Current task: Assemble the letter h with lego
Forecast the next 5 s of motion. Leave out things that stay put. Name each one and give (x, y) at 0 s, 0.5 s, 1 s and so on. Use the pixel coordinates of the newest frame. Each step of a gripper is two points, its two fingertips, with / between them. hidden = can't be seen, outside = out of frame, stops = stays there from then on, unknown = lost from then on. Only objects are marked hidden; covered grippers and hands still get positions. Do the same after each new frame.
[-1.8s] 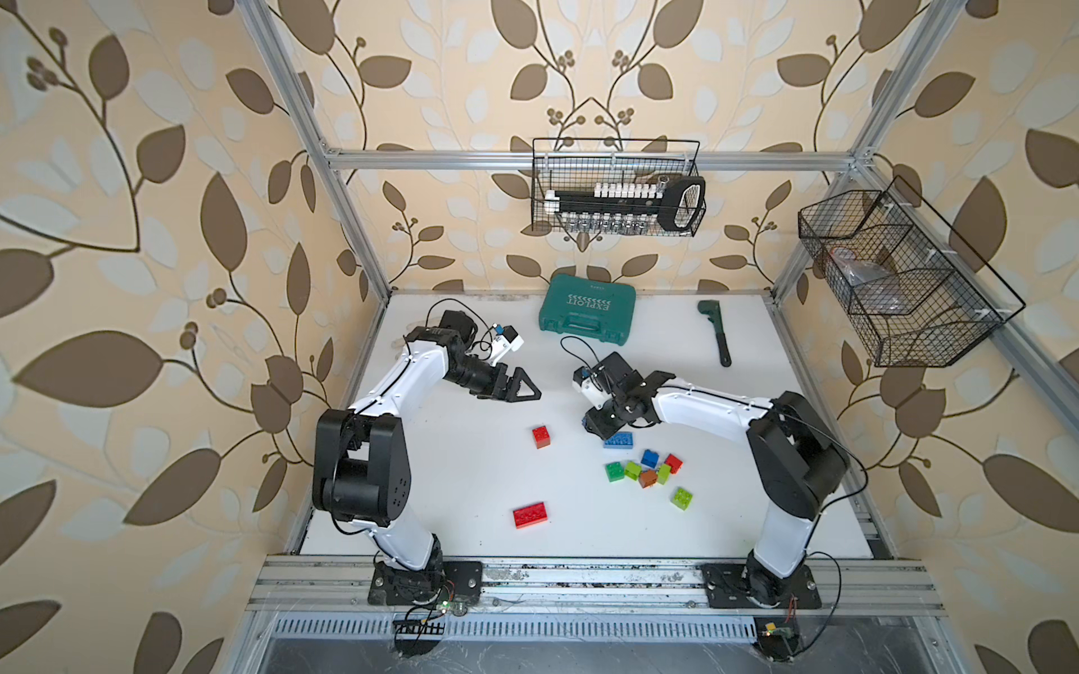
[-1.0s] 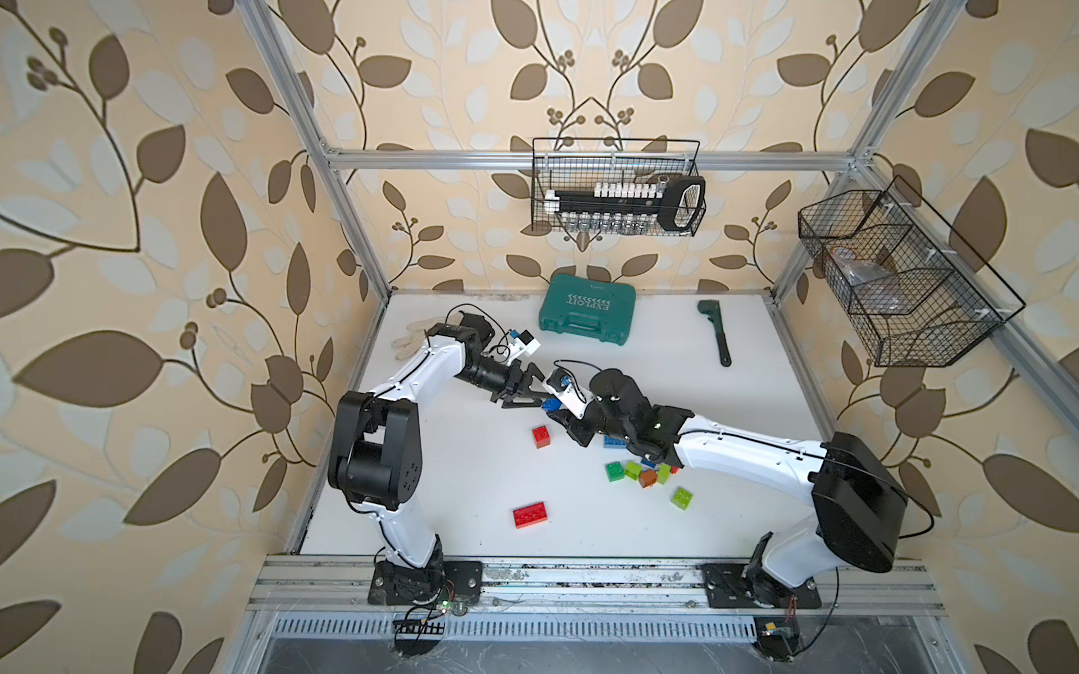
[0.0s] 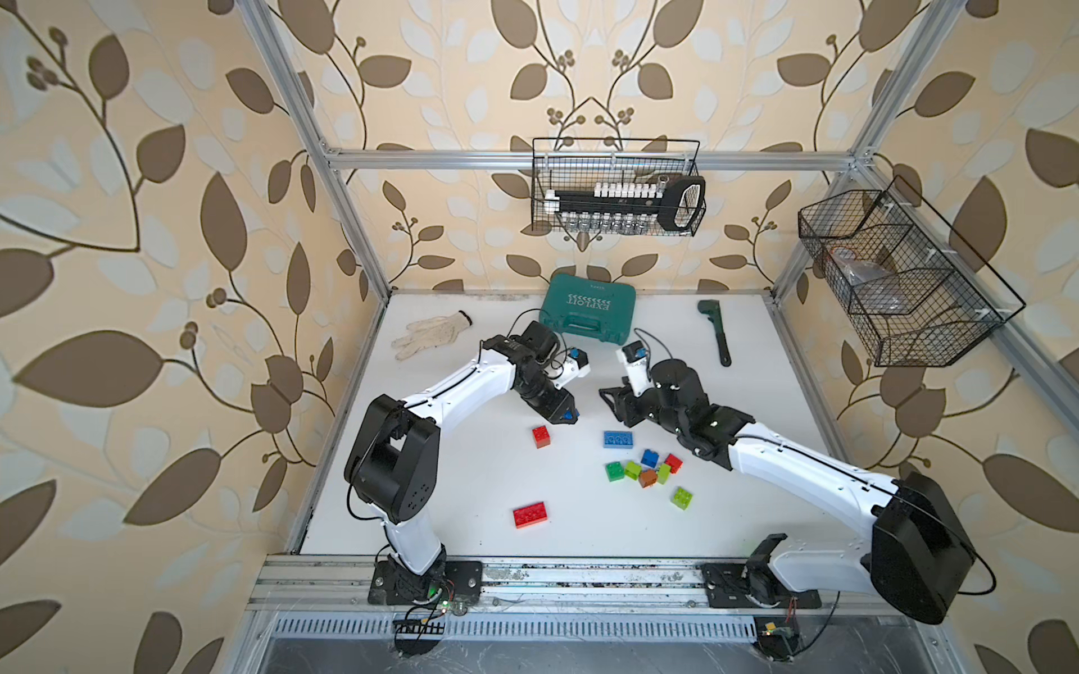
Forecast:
dark green lego brick: (614, 470) (614, 470) hidden hidden hidden hidden hidden hidden hidden hidden (565, 418)
robot's left gripper: (564, 413)/(573, 419) (564, 416)/(573, 428) (554, 407)/(570, 427) (482, 382)/(510, 389) (444, 385)/(479, 389) (439, 386)/(475, 389) stops
robot's right gripper: (602, 393)/(621, 383) (638, 416)/(659, 417) (612, 463)/(631, 458) (609, 480)/(627, 475) (609, 473)/(620, 470) (598, 451)/(608, 448) (569, 409)/(579, 405) (561, 416)/(570, 411) stops

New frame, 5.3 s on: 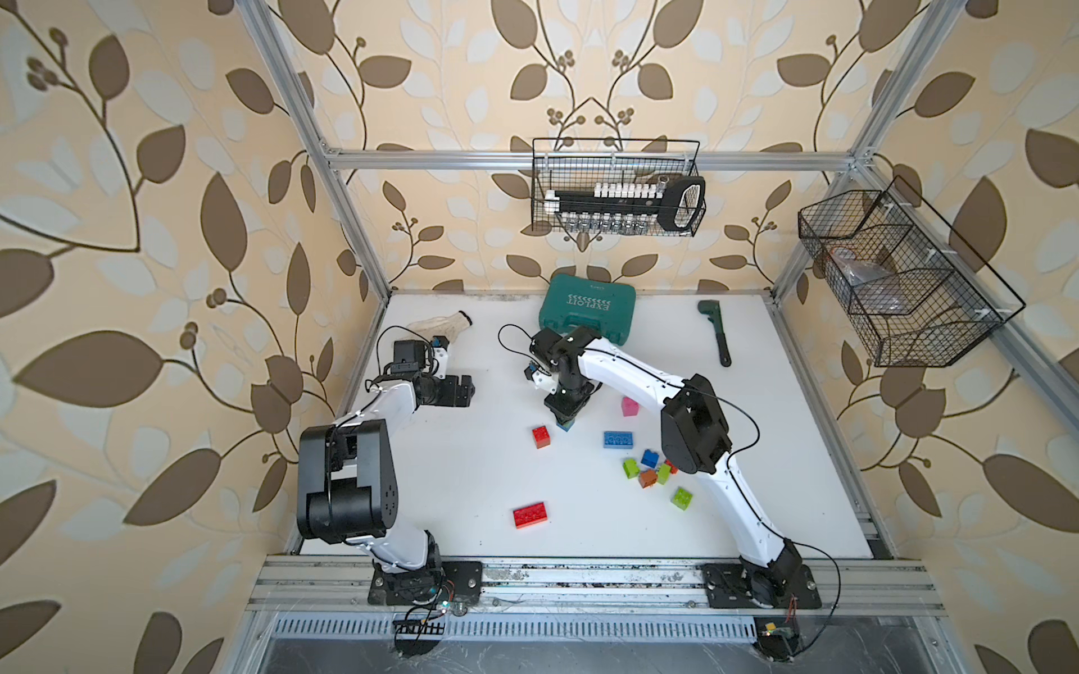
small blue lego brick: (565, 423) (580, 433) (585, 431) hidden hidden hidden hidden (583, 430) stops
dark green lego brick: (565, 420) (580, 431) (585, 428) hidden (583, 426) (583, 426) hidden (583, 426) stops
long red lego brick: (529, 514) (529, 514) (529, 514) (529, 514) (530, 511) (541, 464) (555, 406) (561, 376) (557, 377) (555, 379) (547, 408)
robot's left gripper: (435, 389)/(472, 390) (435, 389)/(472, 391) (436, 390)/(473, 391) (436, 390)/(473, 391) (434, 389)/(471, 391) (447, 373)/(481, 373) (529, 370)/(544, 368) (559, 382)/(565, 364) (563, 384)/(567, 365) (565, 384)/(568, 367) (536, 396)/(553, 399)
robot's right gripper: (563, 423)/(569, 415) (576, 431)/(586, 426) (576, 424)/(595, 418) (545, 489)/(555, 467) (530, 529)/(528, 503) (534, 474)/(537, 462) (561, 388)/(568, 379) (552, 384)/(558, 373) (550, 381)/(557, 368) (548, 385)/(561, 361) (576, 413)/(594, 381)

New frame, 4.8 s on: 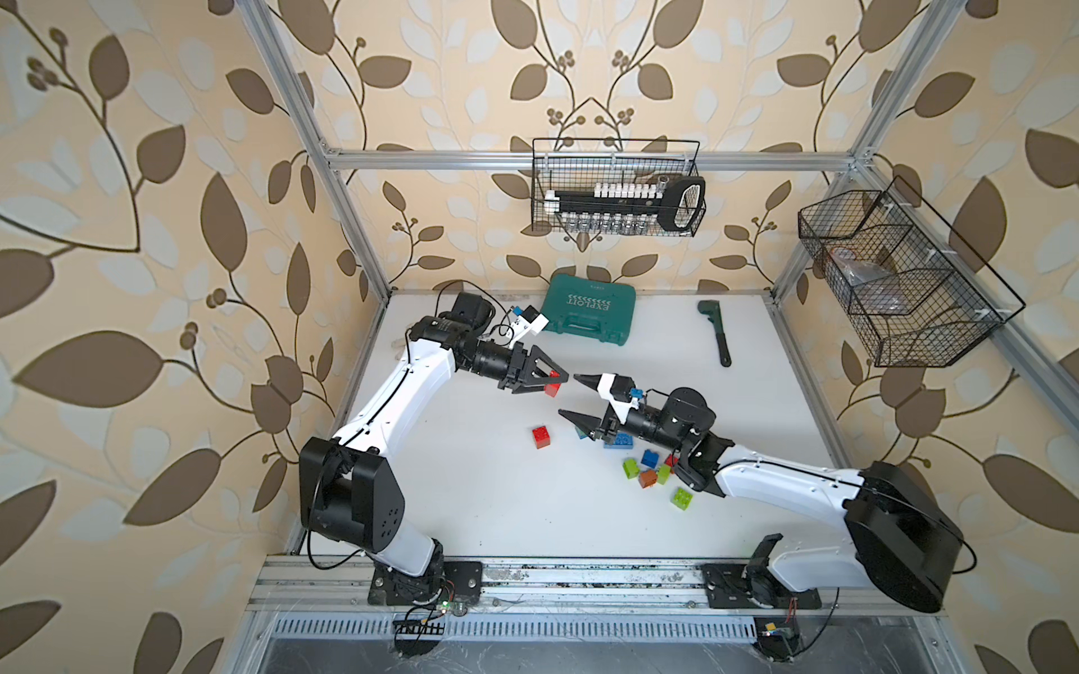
long red lego brick: (553, 382) (538, 447) hidden hidden (570, 467) stops
robot's left gripper: (556, 384)/(566, 378) (529, 435)/(545, 454) (555, 476)/(558, 507) (571, 449)/(573, 484) (558, 430)/(567, 474) (505, 390)/(533, 415) (463, 393)/(498, 401) (456, 401)/(491, 408) stops
robot's right gripper: (561, 409)/(573, 379) (625, 374)/(663, 367) (642, 400)/(681, 408) (651, 417)/(692, 427) (668, 432)/(709, 445) (669, 461)/(696, 471) (599, 436)/(628, 434) (572, 433)/(598, 424) (582, 429)/(594, 426) (572, 433)/(585, 432) (566, 455)/(578, 455)

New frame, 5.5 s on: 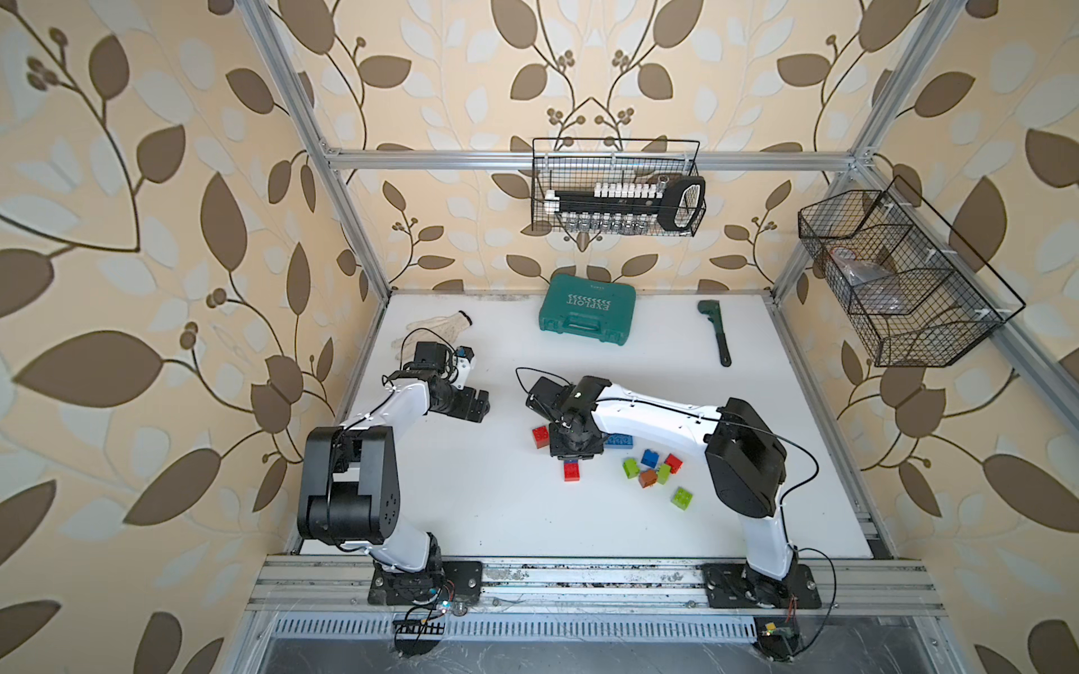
small blue lego brick: hidden hidden (597, 423) (596, 421) (601, 415) (623, 401) (636, 395) stops
dark green lego brick: hidden hidden (597, 420) (596, 417) (601, 412) (623, 398) (636, 391) stops
long red lego brick: (570, 465) (583, 448) (597, 431) (596, 428) (601, 423) (623, 408) (636, 401) stops
robot's right gripper: (566, 454)/(578, 454) (567, 453)/(578, 452) (591, 420)/(602, 419) (588, 420)/(606, 418) (595, 409)/(607, 408) (631, 380)/(643, 380) (628, 392)/(640, 392) (630, 396)/(641, 395) stops

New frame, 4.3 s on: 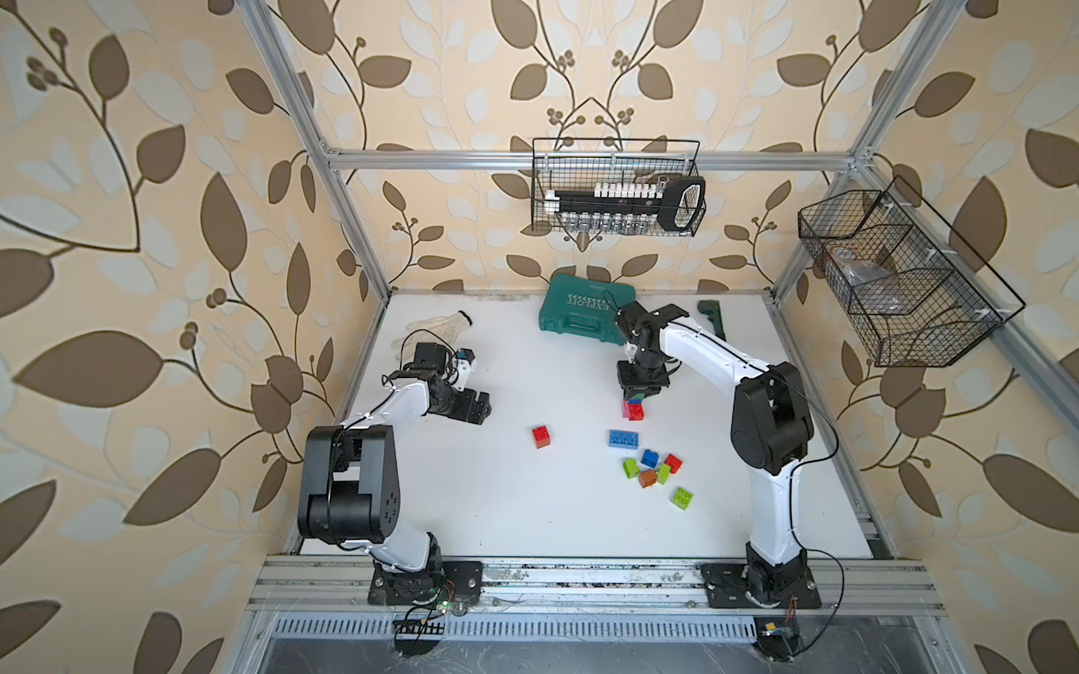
long red lego brick: (636, 406) (635, 407) (634, 408) (634, 409) (632, 409) (587, 404) (550, 408) (568, 410) (607, 401) (640, 391) (644, 394)
pink lego brick: (629, 406) (630, 406) (631, 406) (631, 406) (629, 407) (582, 403) (544, 407) (563, 409) (602, 399) (635, 390) (639, 393)
robot's left gripper: (452, 404)/(488, 411) (453, 404)/(488, 412) (453, 404)/(488, 412) (453, 405)/(489, 412) (454, 405)/(490, 412) (453, 402)/(487, 407) (443, 398)/(479, 400) (457, 398)/(489, 398) (521, 415)/(544, 433) (538, 436)/(548, 450) (575, 441)/(580, 456)
robot's right gripper: (627, 398)/(639, 397) (627, 399)/(639, 400) (627, 402)/(639, 402) (627, 405)/(638, 404) (626, 406)/(637, 405) (583, 400)/(595, 397) (536, 411)/(547, 408) (539, 406)/(551, 404) (627, 384)/(639, 385) (635, 385)/(647, 386) (637, 387)/(648, 388)

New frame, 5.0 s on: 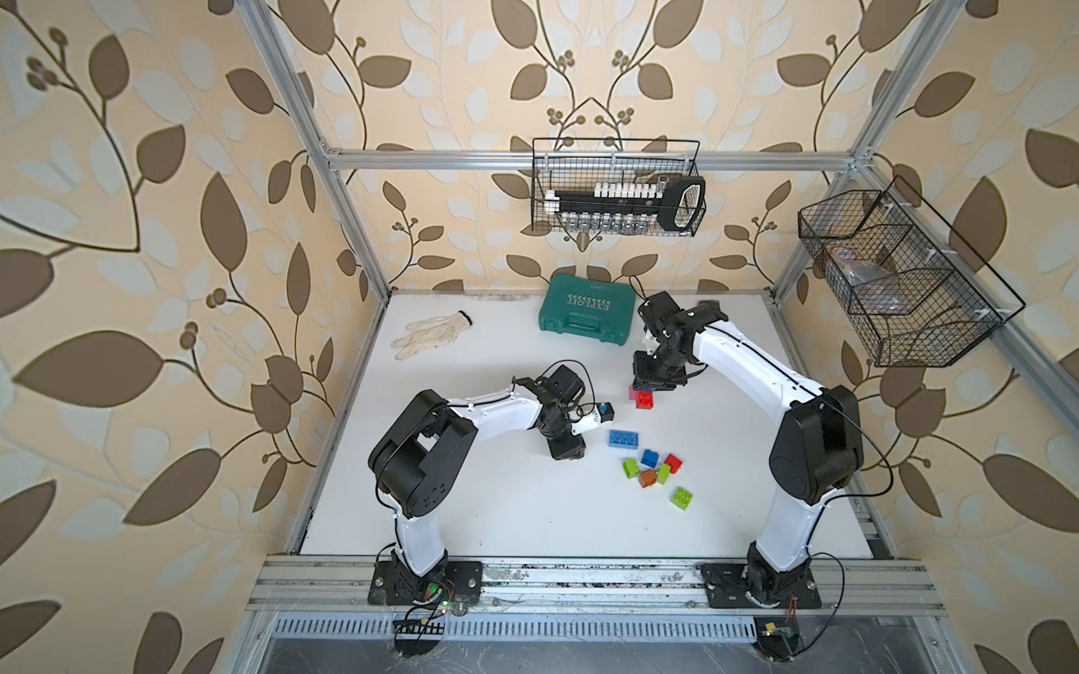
long red lego brick: (644, 394) (597, 410) (569, 421) (571, 424) (573, 427) (573, 430) (573, 432) (573, 435) (573, 439) (573, 443) (573, 448)
pink lego brick: (639, 393) (592, 408) (564, 419) (566, 422) (568, 425) hidden hidden hidden hidden hidden hidden
robot's left gripper: (575, 441)/(580, 456) (540, 410)/(556, 437) (491, 412)/(515, 424) stops
robot's right gripper: (637, 387)/(648, 388) (590, 397)/(602, 397) (561, 417)/(573, 415) (564, 419)/(575, 417) (566, 423)/(578, 421) (564, 426)/(575, 424) (561, 430)/(577, 427) (561, 437)/(582, 433) (564, 438)/(579, 435) stops

